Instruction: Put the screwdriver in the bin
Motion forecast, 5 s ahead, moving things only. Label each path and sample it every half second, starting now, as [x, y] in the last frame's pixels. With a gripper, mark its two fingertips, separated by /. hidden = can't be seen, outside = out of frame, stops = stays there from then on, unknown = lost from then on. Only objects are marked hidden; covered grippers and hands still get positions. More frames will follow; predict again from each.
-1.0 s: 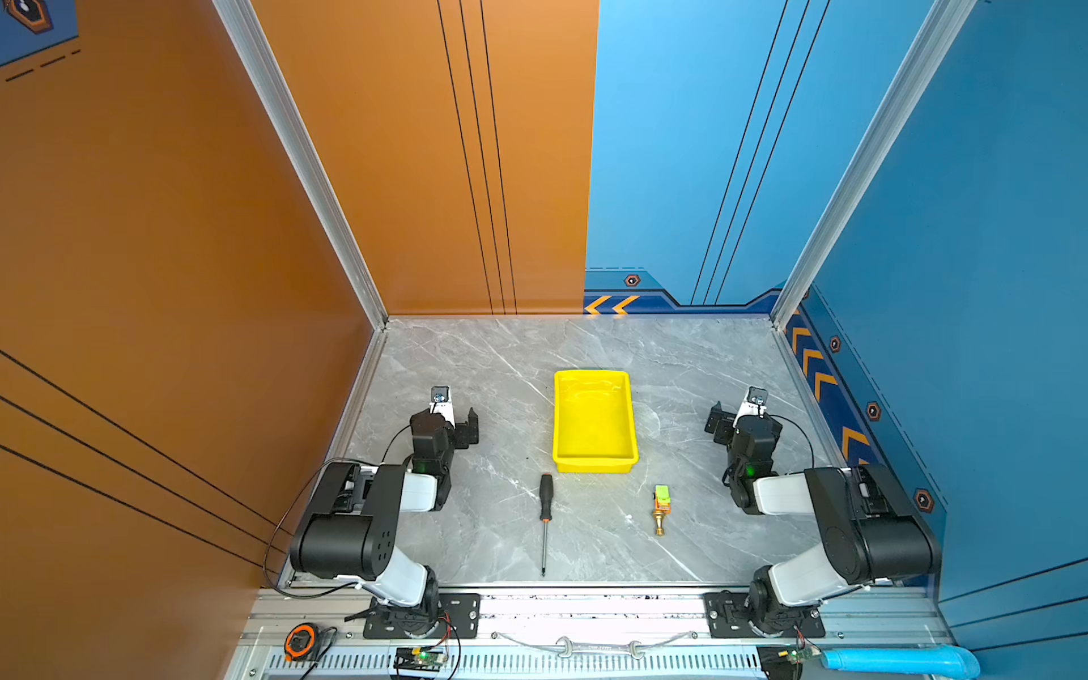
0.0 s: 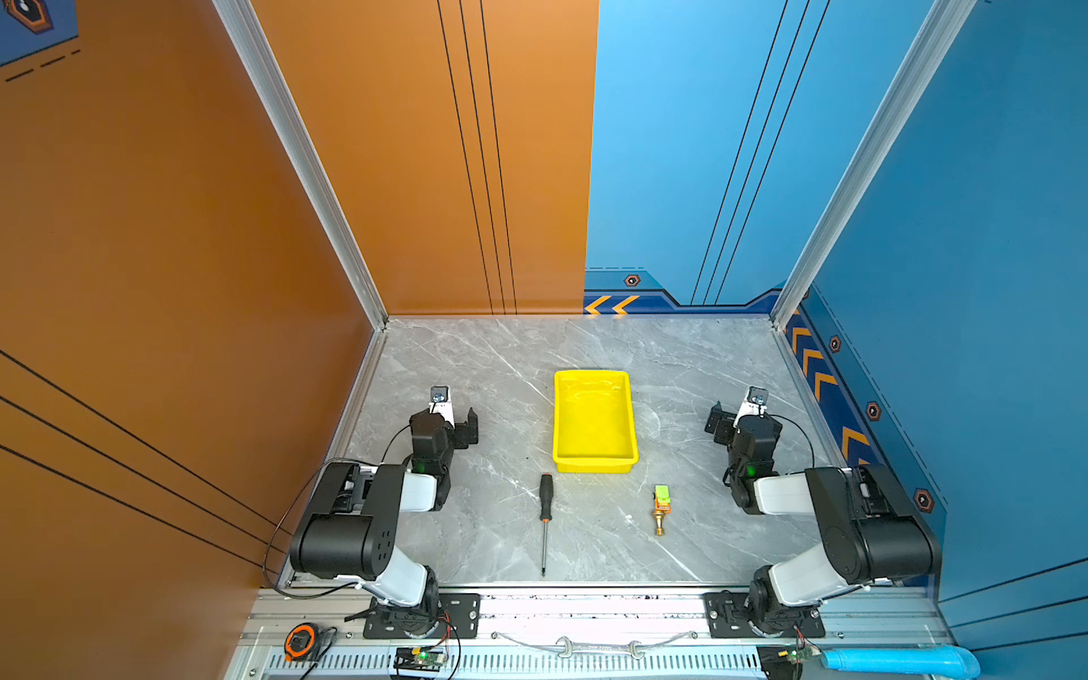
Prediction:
black-handled screwdriver: [546, 522] [546, 522] [546, 522] [546, 522] [546, 522] [546, 522] [544, 522] [529, 529] [513, 471] [557, 429] [585, 409]
left gripper: [418, 411]/[473, 410] [421, 388]/[479, 386] [451, 417]/[505, 418] [505, 487]/[545, 492] [527, 497]/[556, 500] [536, 498]/[556, 500] [539, 500]/[552, 500] [525, 501]/[539, 501] [507, 444]/[522, 444] [550, 408]/[565, 408] [578, 390]/[593, 390]
right gripper: [717, 401]/[767, 413] [729, 381]/[782, 398] [709, 386]/[763, 398] [653, 437]/[704, 430] [631, 482]/[678, 464] [632, 500]/[678, 481] [627, 498]/[675, 481] [624, 495]/[672, 479] [624, 484]/[672, 473] [635, 465]/[683, 458] [641, 453]/[691, 448]

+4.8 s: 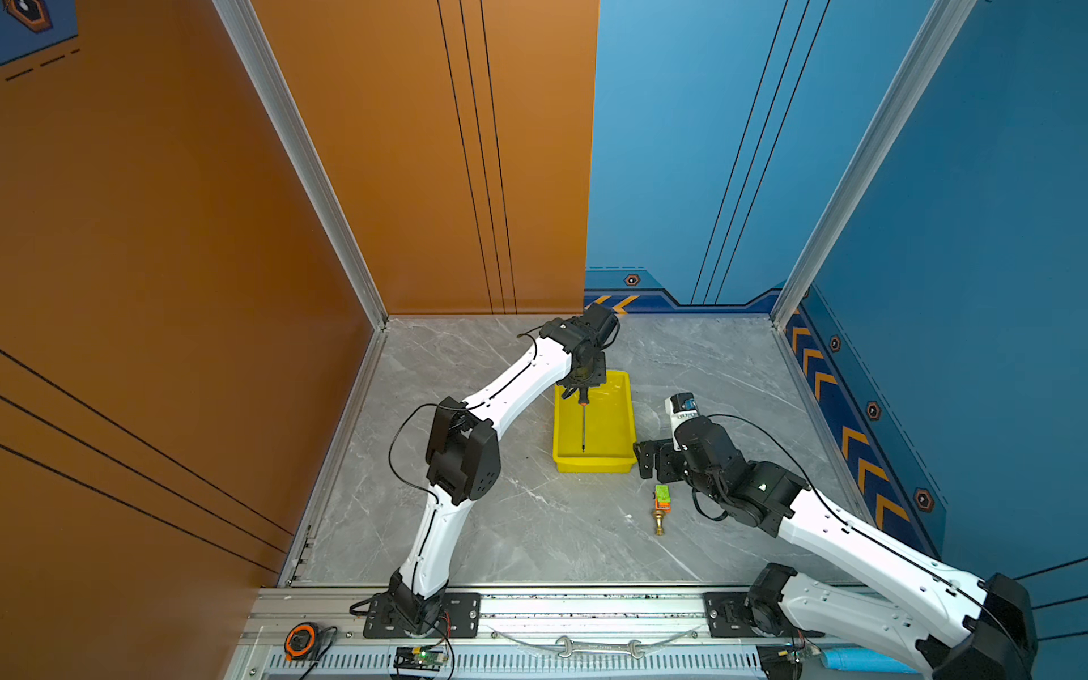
black-handled screwdriver: [583, 405] [587, 415] [592, 425] stops
left gripper: [576, 386]/[592, 386] [580, 397]/[594, 397] [583, 408]/[597, 408] [583, 411]/[597, 411] [580, 411]/[600, 411] [568, 402]/[608, 403] [521, 412]/[572, 413] [443, 434]/[494, 432] [407, 428]/[462, 423] [401, 422]/[461, 417] [410, 416]/[467, 412]
right gripper: [641, 454]/[690, 449] [642, 450]/[692, 446] [643, 447]/[694, 444] [646, 447]/[697, 445] [651, 444]/[702, 442] [654, 437]/[705, 438] [669, 428]/[720, 432] [701, 421]/[752, 430] [716, 420]/[767, 431] [712, 412]/[763, 422] [711, 408]/[761, 418]

